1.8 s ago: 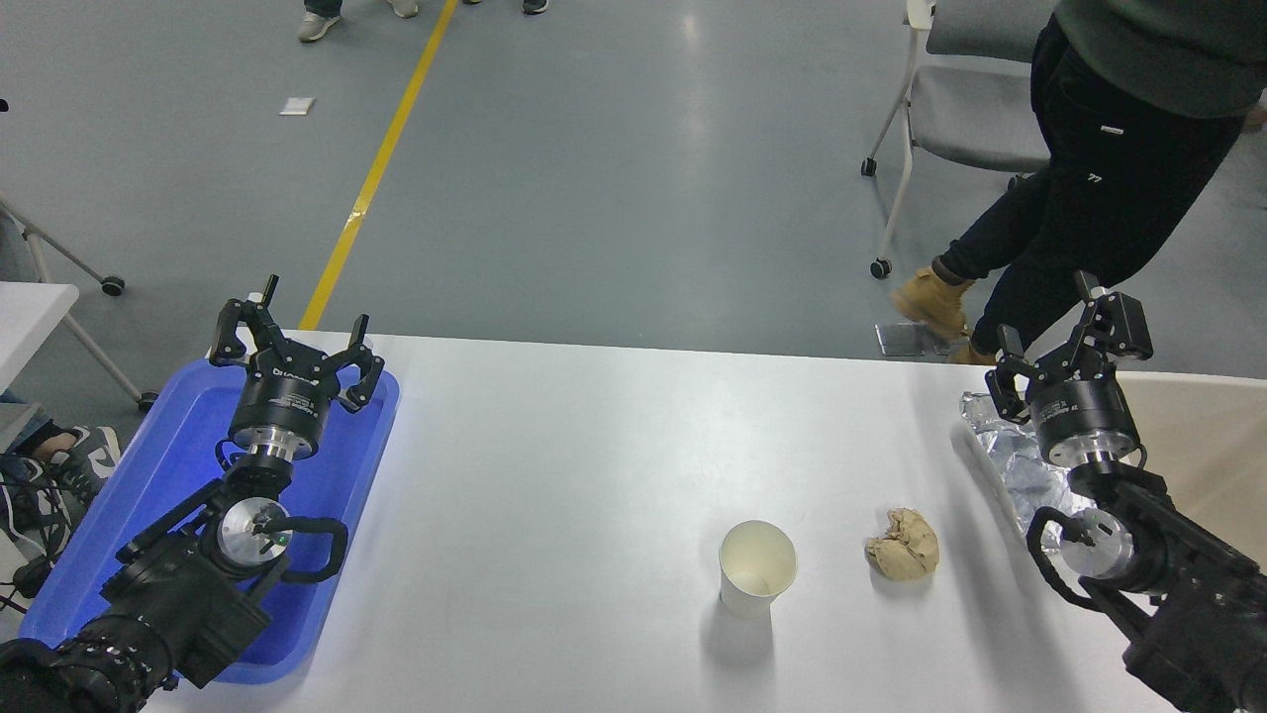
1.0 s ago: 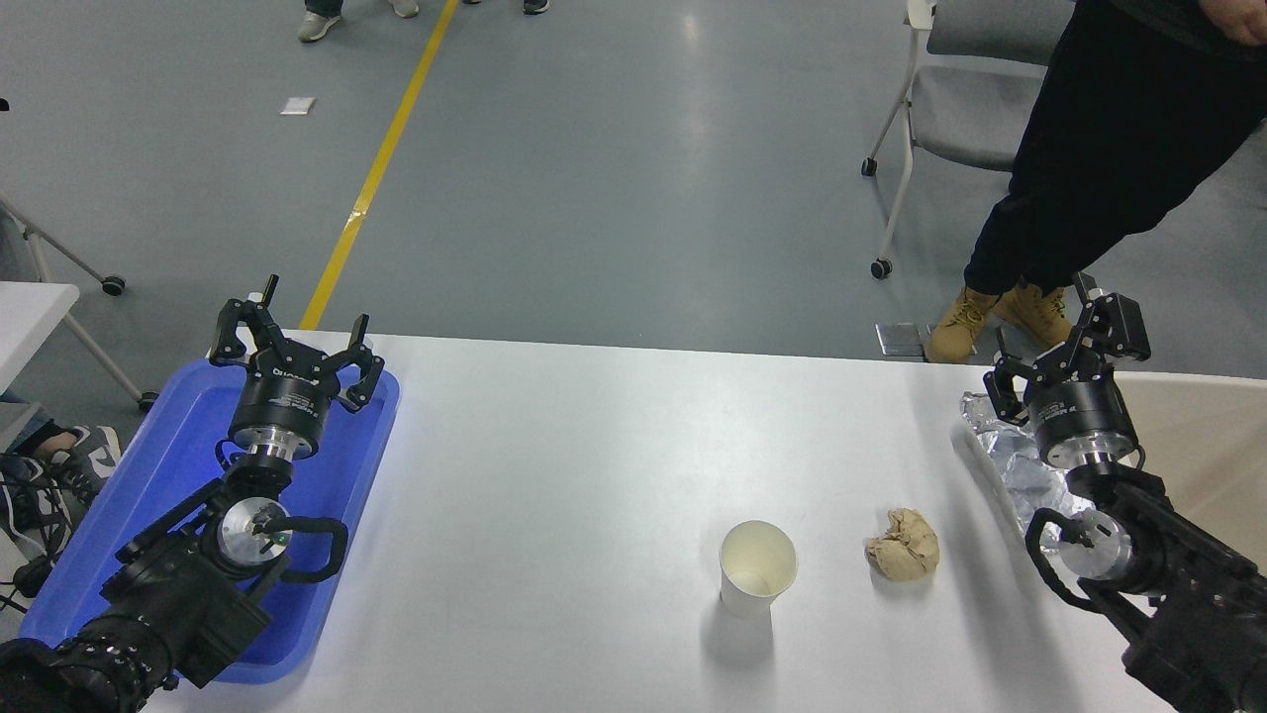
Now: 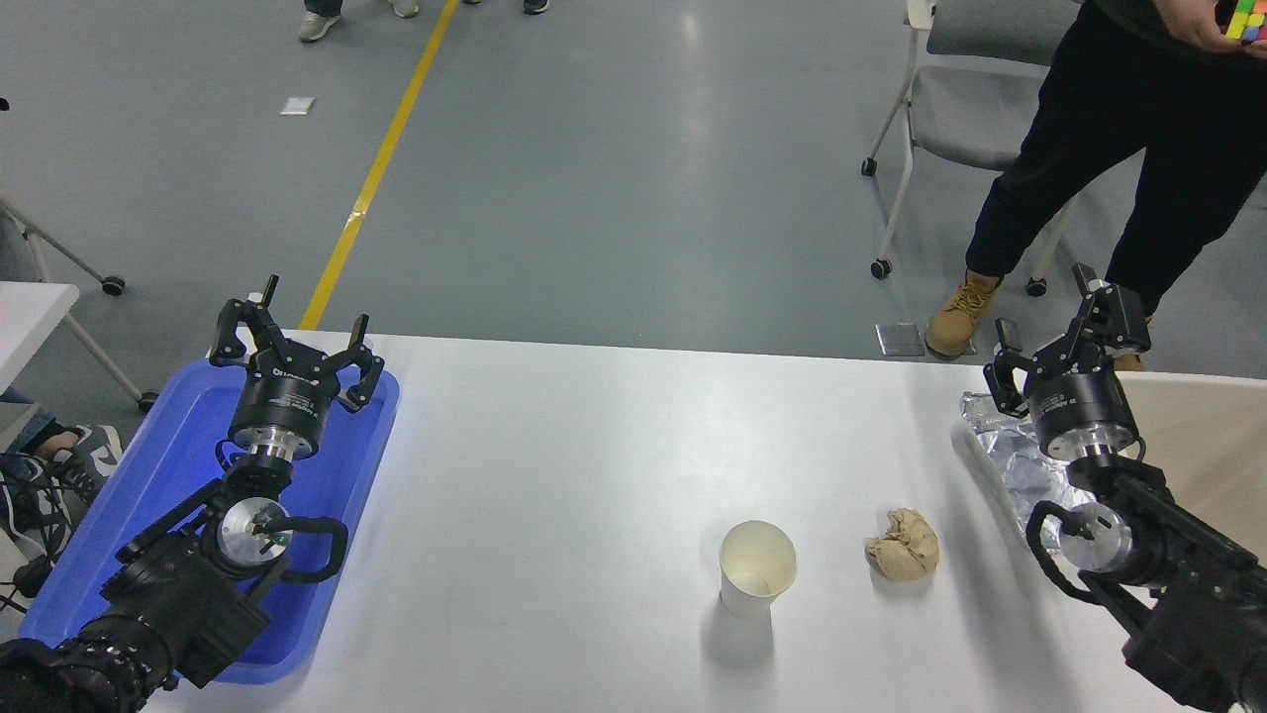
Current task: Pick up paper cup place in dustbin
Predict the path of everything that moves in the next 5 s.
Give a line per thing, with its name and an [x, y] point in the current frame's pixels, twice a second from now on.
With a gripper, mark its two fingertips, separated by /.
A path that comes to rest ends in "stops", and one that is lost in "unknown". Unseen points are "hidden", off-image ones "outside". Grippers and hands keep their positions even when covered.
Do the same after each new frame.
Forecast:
right gripper: [1000, 321]/[1081, 265] [1023, 330]/[1053, 260] [1046, 313]/[1036, 243] [1064, 248]/[1048, 236] [956, 292]/[943, 280] [858, 343]/[844, 337] [790, 419]/[775, 424] [758, 513]/[746, 523] [761, 533]/[750, 547] [762, 549]/[752, 564] [797, 541]/[795, 557]

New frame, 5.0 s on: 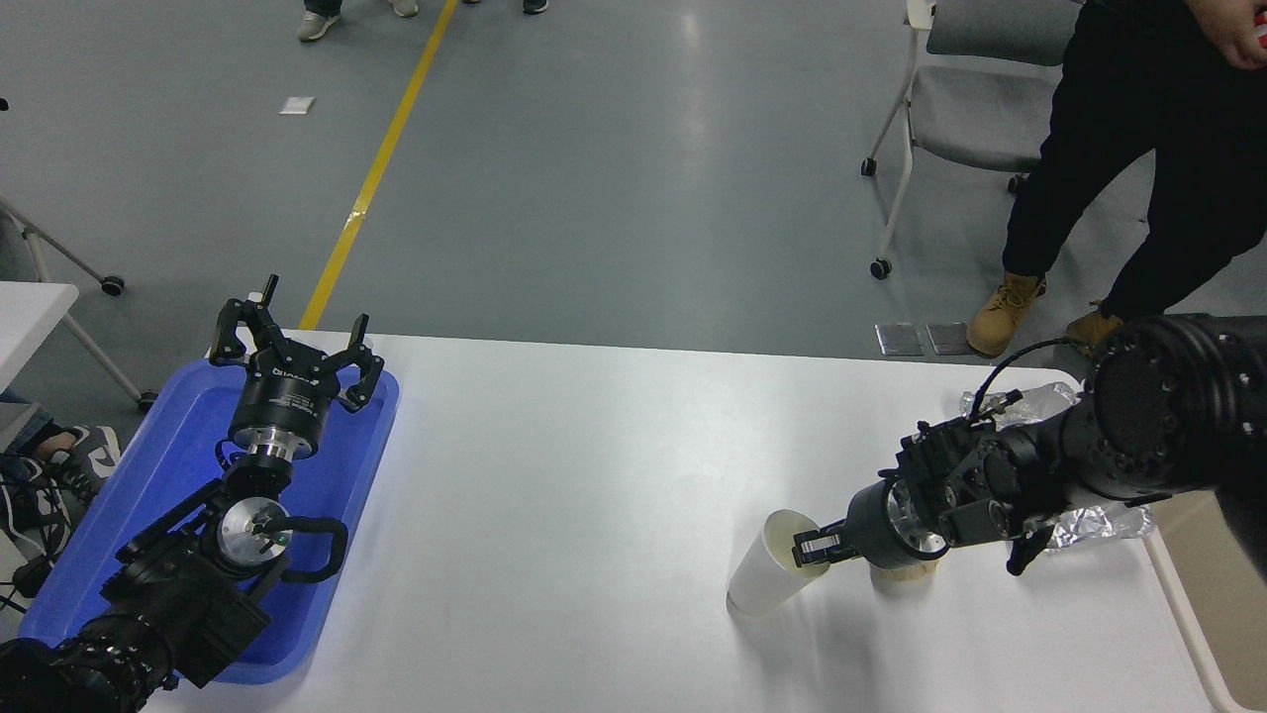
white paper cup: [774, 560] [780, 535] [761, 417] [816, 265] [863, 203] [997, 163] [1180, 233] hidden hidden [1259, 526] [1257, 537]
right gripper: [798, 541]/[796, 557] [796, 515]/[798, 529] [782, 391]/[781, 409] [852, 229]/[848, 257] [914, 169]/[905, 197] [1041, 145]/[1033, 167] outside outside outside [1265, 529]/[1262, 537] [1262, 524]/[1257, 534]

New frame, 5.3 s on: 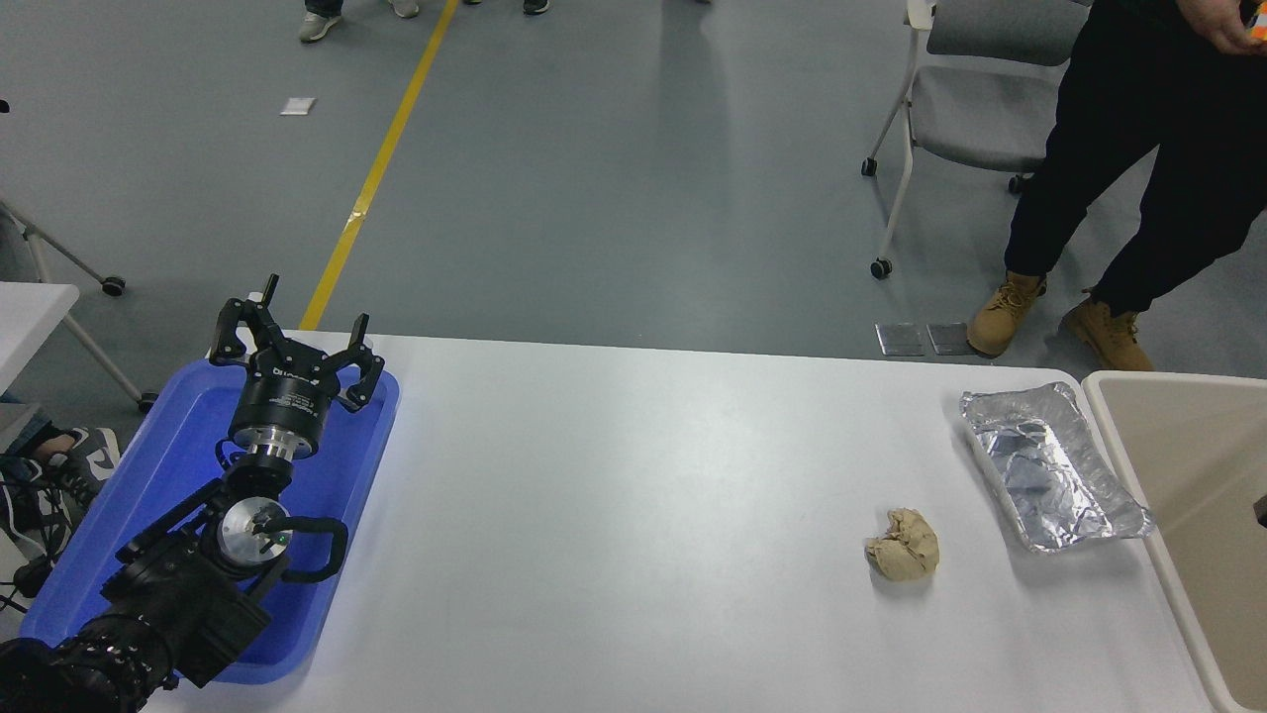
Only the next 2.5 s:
right gripper: [1257, 505]/[1257, 519] [1228, 391]/[1238, 411] [1158, 243]/[1144, 253] [1008, 169]/[995, 186] [935, 223]/[923, 242] [914, 323]/[901, 338]

